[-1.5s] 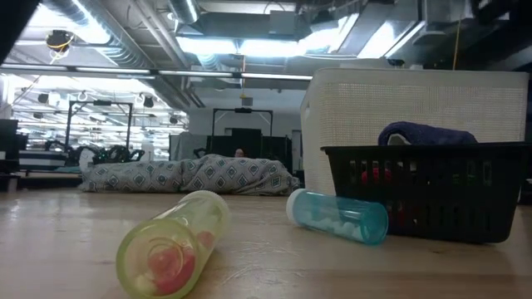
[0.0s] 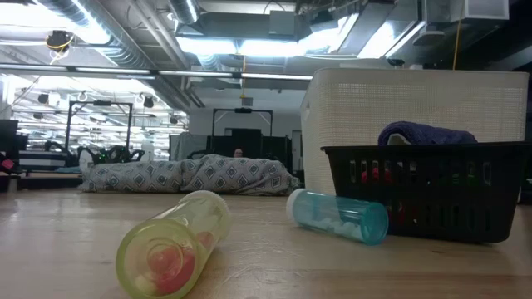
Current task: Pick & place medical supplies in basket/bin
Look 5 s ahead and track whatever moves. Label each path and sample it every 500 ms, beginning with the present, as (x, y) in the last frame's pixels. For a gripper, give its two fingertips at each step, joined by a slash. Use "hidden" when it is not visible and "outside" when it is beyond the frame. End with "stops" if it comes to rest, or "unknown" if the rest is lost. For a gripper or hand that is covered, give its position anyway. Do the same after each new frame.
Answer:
yellow pill bottle: (174, 243) (174, 243) (174, 243) (174, 243) (174, 243) (174, 243) (174, 243) (173, 244) (163, 245) (136, 248) hidden
right gripper: outside outside (178, 31)/(208, 42) outside outside (140, 32)/(262, 120) (141, 136)/(239, 198) (141, 175)/(226, 223) (124, 229)/(215, 271) (91, 236)/(173, 267) outside

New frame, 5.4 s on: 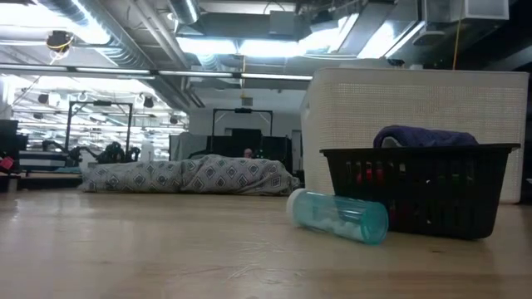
black plastic basket: (419, 189) (419, 189) (419, 189) (419, 189) (419, 189) (419, 189) (419, 189) (419, 189) (437, 189) stops
right gripper: outside outside outside outside outside outside (428, 46)/(441, 56) (383, 118)/(397, 135) (431, 157)/(442, 169) (406, 143)/(402, 154) (379, 153)/(363, 164)

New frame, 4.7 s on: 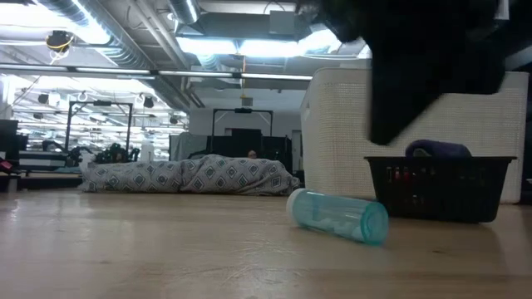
right gripper: (389, 133)/(378, 144) (372, 166)/(353, 178) (356, 199)/(327, 213) outside outside outside outside outside outside outside outside

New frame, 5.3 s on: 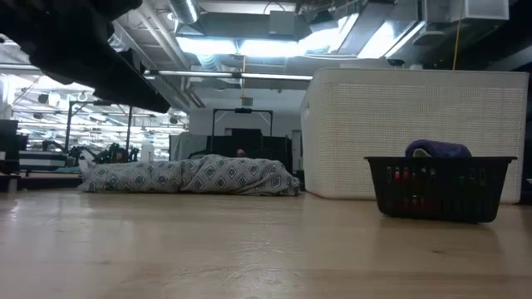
left gripper: (168, 105)/(165, 111) (172, 81)/(170, 87) (186, 63)/(185, 70) (186, 68)/(184, 76) (196, 74)/(193, 82) (199, 74)/(195, 82) (197, 71)/(194, 80) (197, 68)/(193, 77) (197, 65)/(193, 74) (199, 70)/(194, 79) (198, 98)/(197, 107)
right gripper: outside outside outside (352, 32)/(361, 36) (426, 22)/(433, 30) outside outside outside outside outside outside

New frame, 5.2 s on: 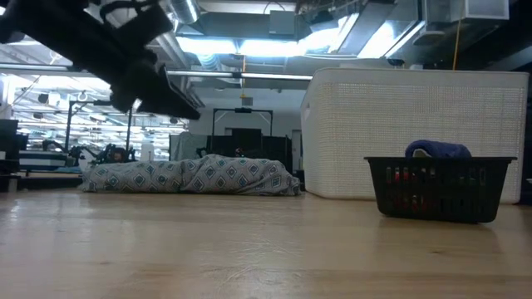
grey patterned cloth: (191, 176) (191, 176) (192, 176) (193, 176) (194, 175) (196, 161) (190, 116) (230, 41) (258, 16) (318, 9) (336, 29)
left gripper: (197, 109)/(199, 118) (191, 112)/(196, 131) (186, 135)/(183, 152) (181, 157)/(169, 173) (176, 179)/(155, 194) (188, 135)/(172, 147) (187, 56)/(170, 71) outside outside outside outside

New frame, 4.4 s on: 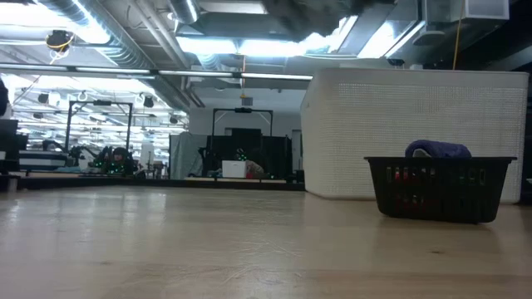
grey patterned cloth: (314, 5) (332, 25) (351, 45) (360, 57) (356, 56) (353, 55) (354, 63) (358, 98) hidden hidden hidden
left gripper: outside outside outside (367, 3)/(362, 11) (367, 3)/(362, 11) (368, 2)/(363, 10) (366, 7)/(364, 14) (354, 27)/(365, 37) (353, 27)/(366, 37) outside outside

